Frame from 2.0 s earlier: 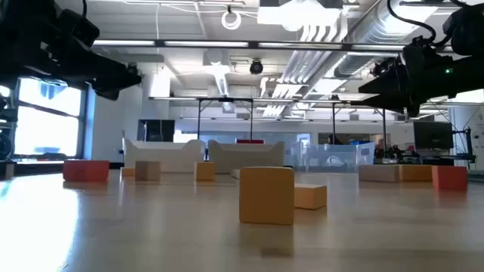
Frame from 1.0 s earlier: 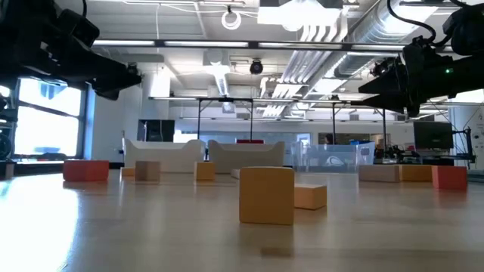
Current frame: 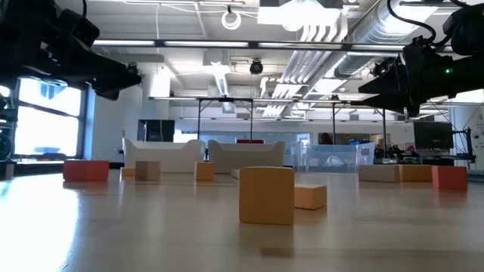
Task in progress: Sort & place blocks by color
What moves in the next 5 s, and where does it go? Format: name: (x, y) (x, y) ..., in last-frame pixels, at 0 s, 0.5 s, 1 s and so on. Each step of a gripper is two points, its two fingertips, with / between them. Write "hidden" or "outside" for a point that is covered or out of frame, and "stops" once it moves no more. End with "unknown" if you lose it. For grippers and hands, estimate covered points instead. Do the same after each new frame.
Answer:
flat light orange block: (130, 172) (130, 172) (130, 172) (130, 172) (130, 172) (130, 172) (130, 172) (131, 171) (132, 169) (138, 161) (164, 129)
robot's left gripper: (142, 79)/(128, 70) (142, 79)/(128, 70) (145, 74)/(133, 63) (155, 53)/(153, 44) (144, 104)/(148, 103) (140, 133)/(147, 131) (136, 155)/(144, 154) (131, 171)/(138, 171) (132, 174)/(135, 174) (139, 162)/(142, 162) (168, 124)/(172, 122)
robot's right gripper: (359, 92)/(363, 103) (359, 92)/(363, 103) (359, 92)/(363, 103) (359, 91)/(363, 103) (359, 91)/(363, 103) (358, 90)/(363, 103) (358, 90)/(363, 103) (358, 90)/(363, 103) (358, 89)/(363, 104) (359, 55)/(361, 72) (353, 71)/(359, 86)

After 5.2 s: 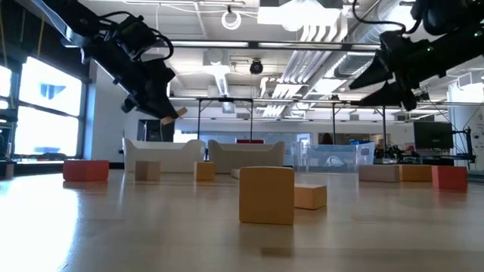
flat light orange block: (174, 116) (168, 135) (169, 143) hidden hidden hidden hidden hidden hidden hidden hidden
brown rectangular block: (380, 173) (380, 173) (380, 173) (380, 173) (380, 173) (380, 173) (380, 173) (380, 173) (375, 169) (352, 147) (328, 125)
robot's left gripper: (171, 119)/(175, 117) (164, 137)/(169, 136) (163, 149)/(169, 149) (163, 150)/(172, 149) (164, 118)/(173, 113) (167, 102)/(174, 95) (172, 99)/(177, 91) (173, 98)/(178, 90) (173, 98)/(178, 90) (157, 107)/(162, 97) (137, 108)/(138, 96)
robot's right gripper: (349, 91)/(357, 106) (346, 111)/(354, 125) (347, 108)/(354, 122) (347, 105)/(354, 117) (340, 89)/(345, 102) (342, 87)/(349, 97) (359, 138)/(372, 141) (365, 161)/(378, 160) (378, 181)/(384, 179) (357, 167)/(362, 168) (320, 129)/(325, 131)

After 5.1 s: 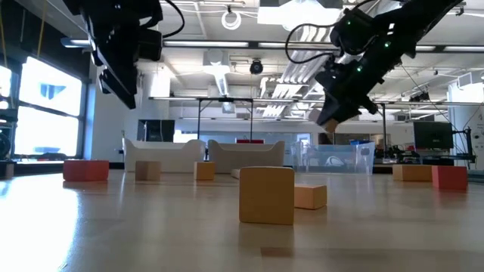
brown rectangular block: (324, 121) (329, 118) (336, 133) (339, 144) (337, 150) (332, 167) stops
robot's left gripper: (134, 107)/(135, 95) (109, 110)/(110, 98) (72, 108)/(72, 98) (20, 100)/(26, 88) outside outside outside outside outside outside (10, 159)/(15, 155)
robot's right gripper: (318, 123)/(323, 125) (323, 115)/(329, 116) (331, 141)/(337, 142) (335, 152)/(343, 153) (330, 150)/(339, 151) (325, 145)/(336, 147) (316, 134)/(327, 136) (313, 132)/(324, 135) (312, 132)/(322, 135) (309, 132)/(319, 136) (294, 124)/(302, 128)

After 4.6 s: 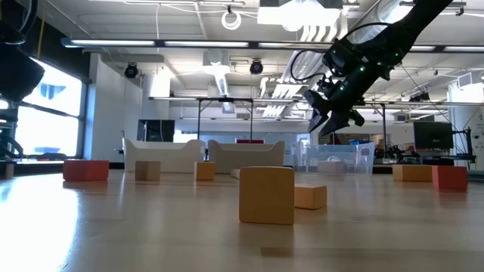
red rectangular block: hidden hidden (131, 104) (186, 90) (206, 73) (216, 63) (228, 97) (231, 124) hidden hidden hidden
robot's left gripper: outside (39, 148)/(44, 143) (135, 109)/(140, 104) (187, 93)/(191, 89) (207, 72)/(210, 70) (215, 62)/(218, 60) (231, 97)/(235, 97) (230, 126)/(235, 125) (226, 132)/(233, 131) (226, 122)/(234, 119) (218, 95)/(225, 90)
robot's right gripper: (307, 132)/(317, 135) (291, 121)/(299, 126) (285, 118)/(292, 124) (287, 120)/(296, 126) (282, 112)/(290, 117) (281, 112)/(290, 117) (281, 112)/(290, 117) (279, 112)/(288, 118) (305, 136)/(312, 140) (346, 135)/(352, 135) (385, 137)/(381, 135)

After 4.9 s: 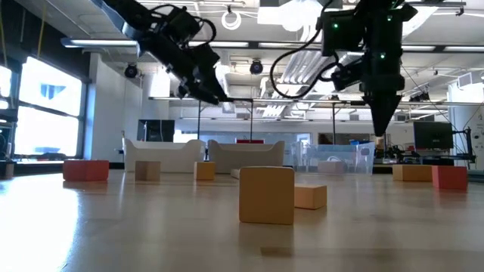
orange rectangular block: (414, 173) (414, 173) (414, 173) (414, 173) (415, 173) (420, 165) (367, 130) (313, 96) (259, 62) (252, 51) (245, 40)
robot's left gripper: (219, 100)/(226, 96) (217, 88)/(223, 82) (214, 92)/(220, 86) (214, 92)/(220, 86) (214, 92)/(220, 87) (208, 98)/(213, 94) (203, 103)/(206, 99) (213, 92)/(211, 85) (231, 71)/(229, 62) (244, 52)/(241, 40) (247, 44)/(246, 35)
robot's right gripper: (379, 137)/(379, 135) (401, 137)/(392, 134) (404, 143)/(393, 142) (420, 169)/(405, 168) (413, 176)/(408, 174) (415, 166)/(410, 165) (350, 136)/(349, 135) (295, 97)/(295, 100) (254, 53)/(256, 58) (245, 33)/(246, 39) (241, 25)/(243, 31)

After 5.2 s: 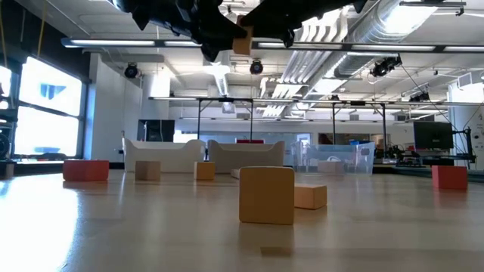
orange rectangular block: (243, 36) (234, 61) (196, 103) (175, 115) (164, 132) hidden hidden hidden hidden hidden hidden
robot's left gripper: (247, 43)/(246, 37) (234, 71)/(234, 67) (192, 106)/(195, 106) (172, 117)/(177, 117) (161, 134)/(167, 135) (159, 135)/(169, 136) (166, 120)/(174, 120) (168, 93)/(176, 90) stops
robot's right gripper: (241, 24)/(243, 31) (245, 36)/(250, 47) (248, 46)/(253, 57) (239, 65)/(247, 75) (234, 105)/(247, 113) (234, 131)/(249, 138) (229, 127)/(244, 135) (227, 136)/(242, 144) (230, 156)/(246, 162) (234, 169)/(250, 173) (240, 177)/(254, 179)

